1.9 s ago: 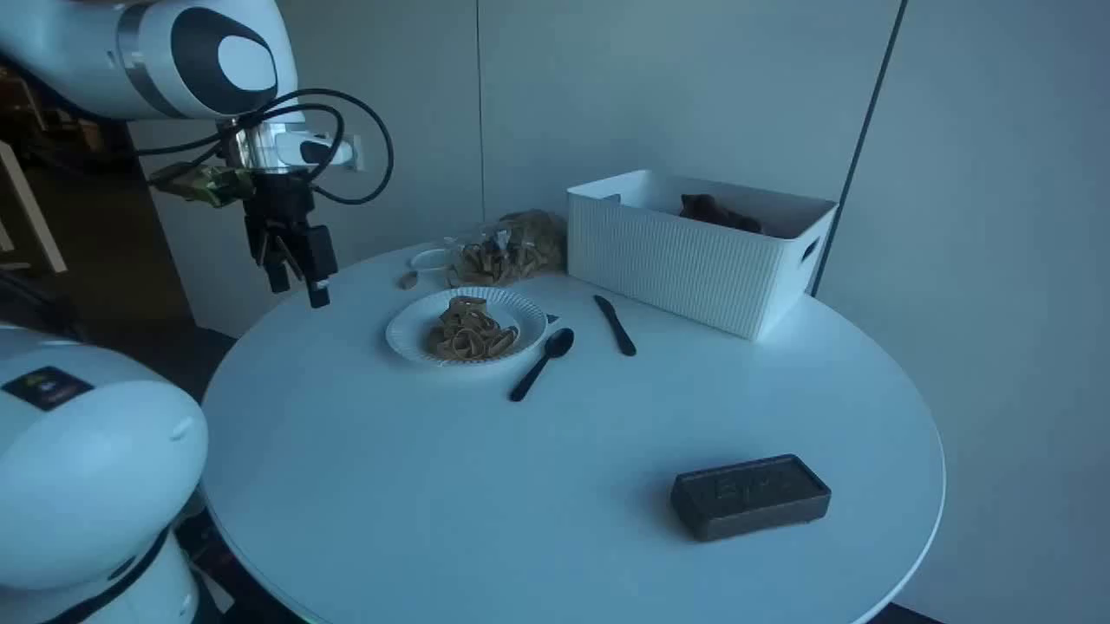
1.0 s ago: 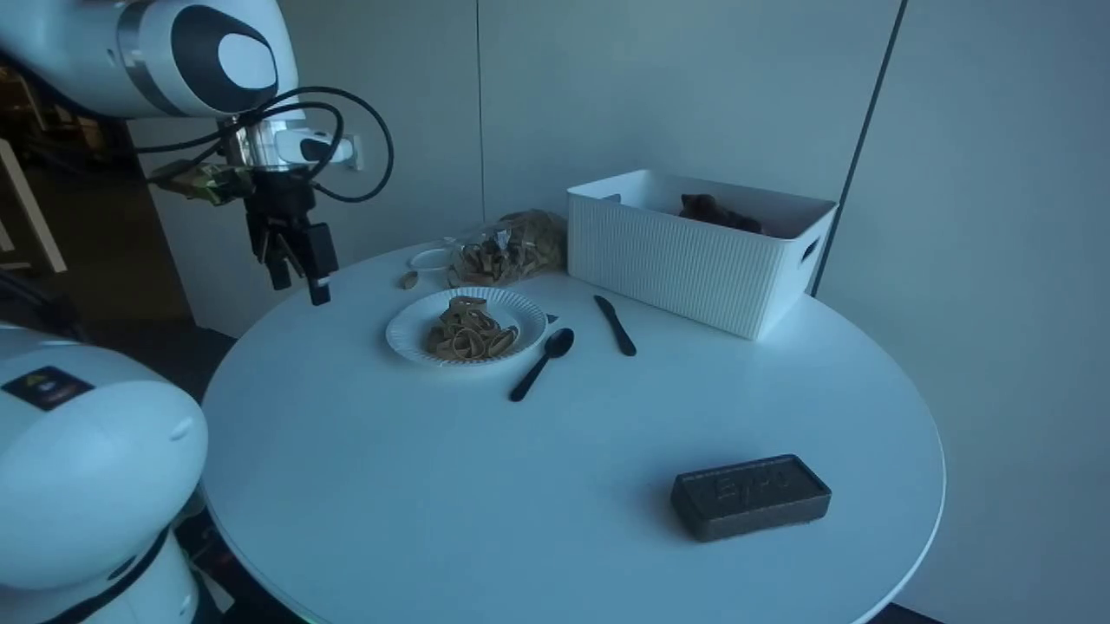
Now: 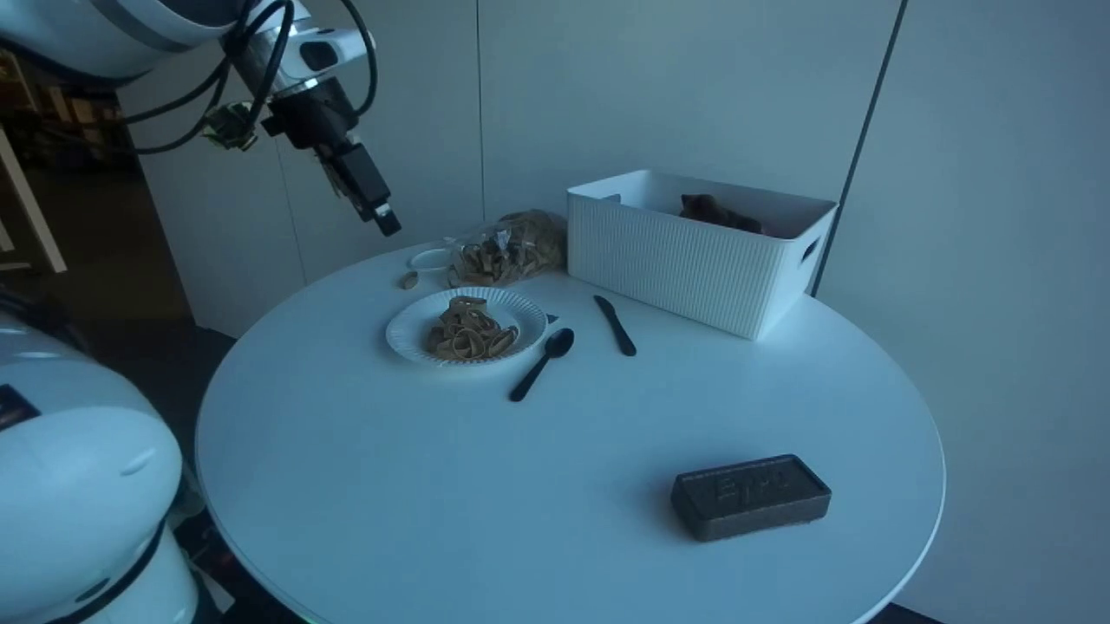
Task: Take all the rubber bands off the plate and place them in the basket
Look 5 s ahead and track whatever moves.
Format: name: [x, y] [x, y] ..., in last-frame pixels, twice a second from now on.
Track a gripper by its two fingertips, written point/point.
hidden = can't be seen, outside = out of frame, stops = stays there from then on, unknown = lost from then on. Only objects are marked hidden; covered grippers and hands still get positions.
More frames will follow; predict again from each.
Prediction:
clump of tan rubber bands: [467, 317] [467, 317] [467, 317] [467, 319] [468, 325] [461, 305] [455, 285] [455, 277] [456, 268] [464, 264] [484, 268]
gripper: [395, 231]/[373, 220] [427, 244]/[409, 230] [452, 287]/[432, 269] [480, 323]/[456, 303] [487, 335]/[468, 318] [475, 315]/[469, 310] [444, 285]/[441, 284] [408, 279]/[404, 278] [447, 278]/[443, 278] [474, 247]/[470, 249] [500, 264]/[497, 265]

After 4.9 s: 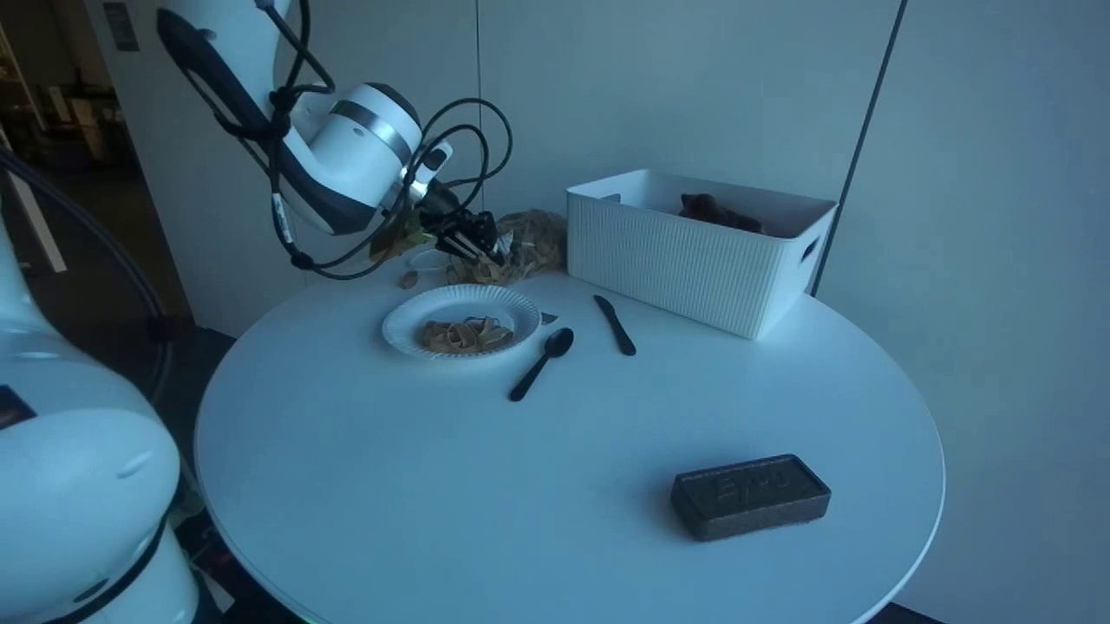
gripper: [501, 261]/[497, 263] [490, 241]/[486, 242] [499, 229]/[481, 235] [486, 240]/[454, 241] [467, 223]/[437, 226] [427, 228]/[403, 235] [425, 246]/[406, 248] [438, 275]/[414, 281] [473, 314]/[424, 324] [499, 318]/[437, 330] [487, 333]/[424, 335]

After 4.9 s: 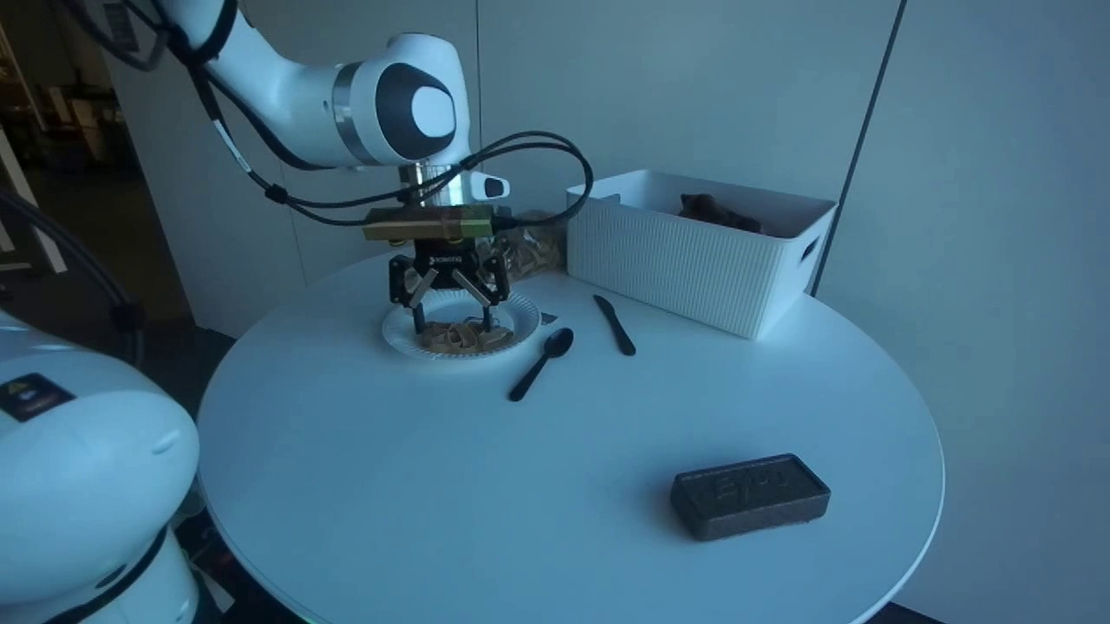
clump of tan rubber bands: [463, 336] [461, 336] [459, 335] [459, 332] [461, 328] [452, 310] [437, 284] [449, 276] [462, 267] stops
tan rubber band: [444, 343] [448, 344] [453, 345] [456, 344] [458, 343] [448, 328] [430, 309] [407, 312] [384, 315] [366, 317] [366, 317]
white paper plate: [461, 322] [471, 322] [482, 322] [490, 322] stops
gripper: [488, 330]/[425, 333] [484, 350]/[426, 347] [469, 349]/[443, 348] [461, 349]/[456, 349] [468, 338]/[463, 340] [461, 312]/[457, 315] [434, 284]/[430, 286] [437, 249]/[434, 251] [462, 262]/[459, 264] [481, 246]/[478, 248] [484, 256]/[481, 257]

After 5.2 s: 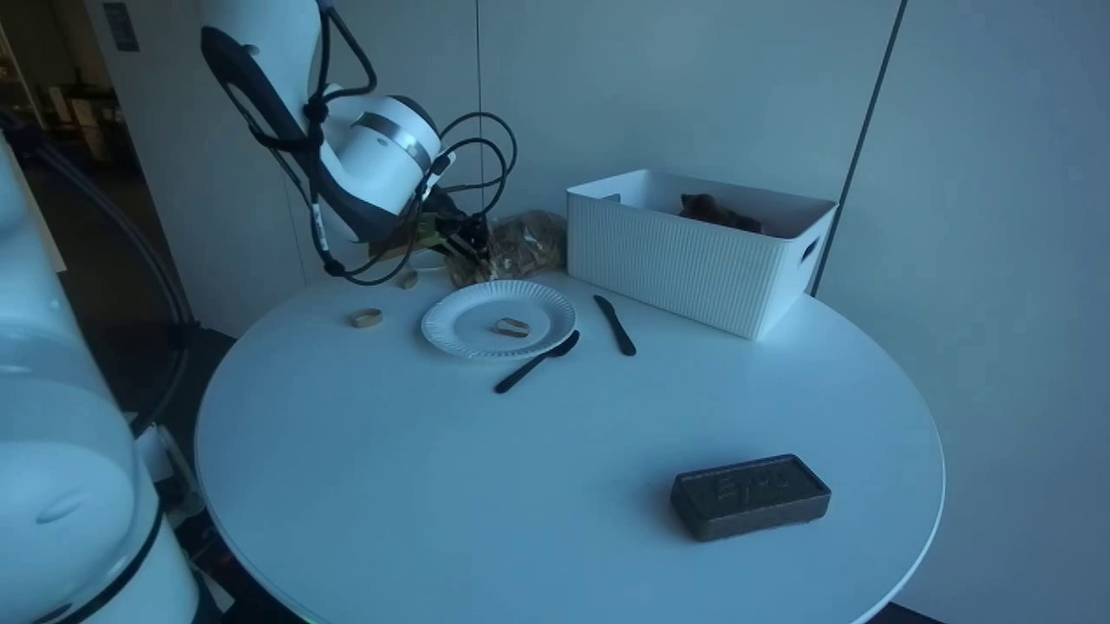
gripper: [486, 259]/[477, 261] [486, 260]/[456, 265] [468, 265]/[439, 269] [466, 270]/[427, 275] [492, 270]/[458, 270] [497, 281]/[465, 278] [522, 292]/[498, 279] [534, 328]/[519, 307] [525, 332]/[520, 318] stops

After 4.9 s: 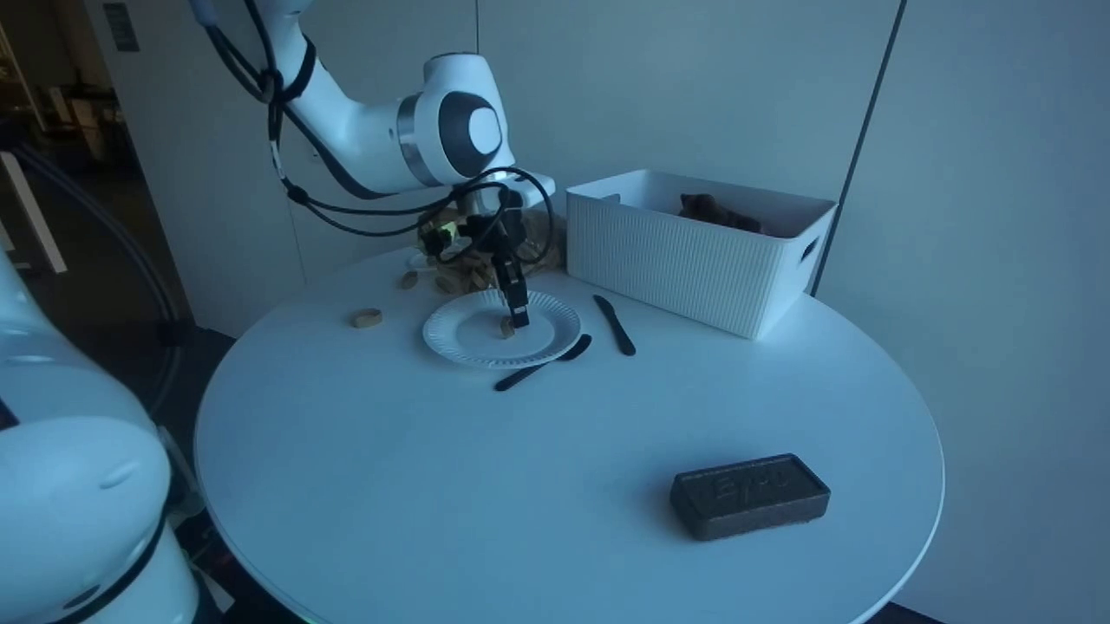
tan rubber band: [508, 326] [508, 326] [509, 327] [511, 328] [499, 327] [468, 321] [437, 315] [425, 298] [413, 281] [426, 276] [444, 272]
white paper plate: [501, 329] [503, 328] [503, 328] [503, 329] [503, 329] [502, 328] [501, 328] [488, 329] [475, 331] stops
gripper: [523, 325]/[520, 321] [520, 322]/[507, 308] [522, 324]/[493, 312] [525, 332]/[503, 327] [513, 335]/[512, 335] [507, 321]/[504, 320] [442, 319]/[439, 319] [428, 312]/[424, 314] [416, 279]/[412, 281] [450, 249]/[447, 251] [457, 281]/[455, 283]

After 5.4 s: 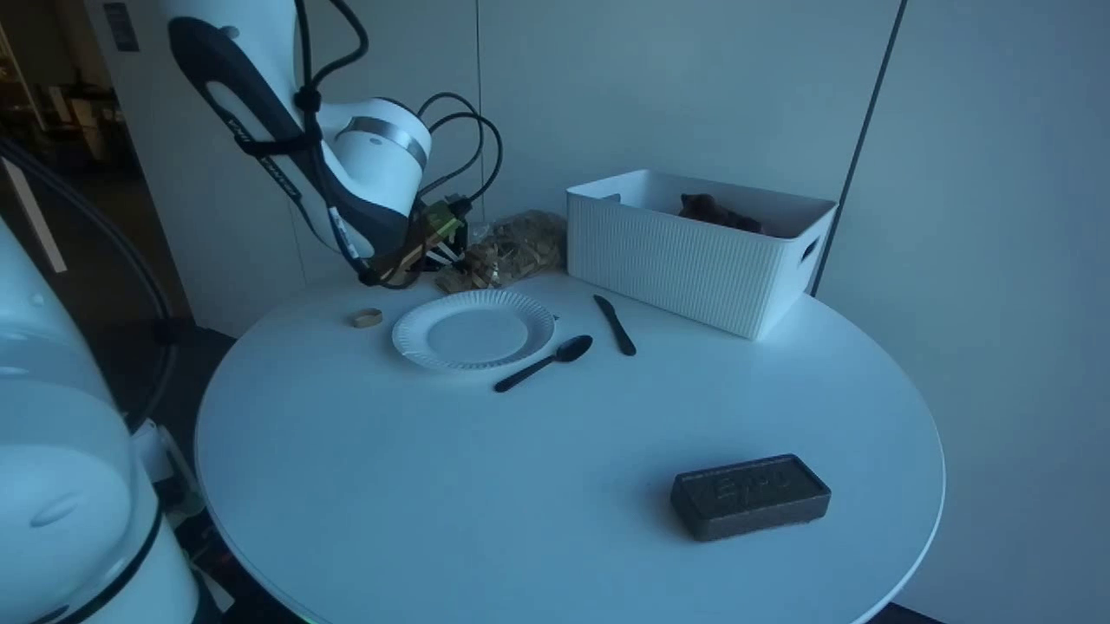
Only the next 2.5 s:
tan rubber band: [458, 269] [445, 277] [432, 285] [418, 293] stops
gripper: [463, 267]/[461, 269] [478, 273]/[473, 277] [482, 264]/[455, 283] [466, 270]/[421, 291] [453, 274]/[403, 291] [463, 223]/[411, 232]

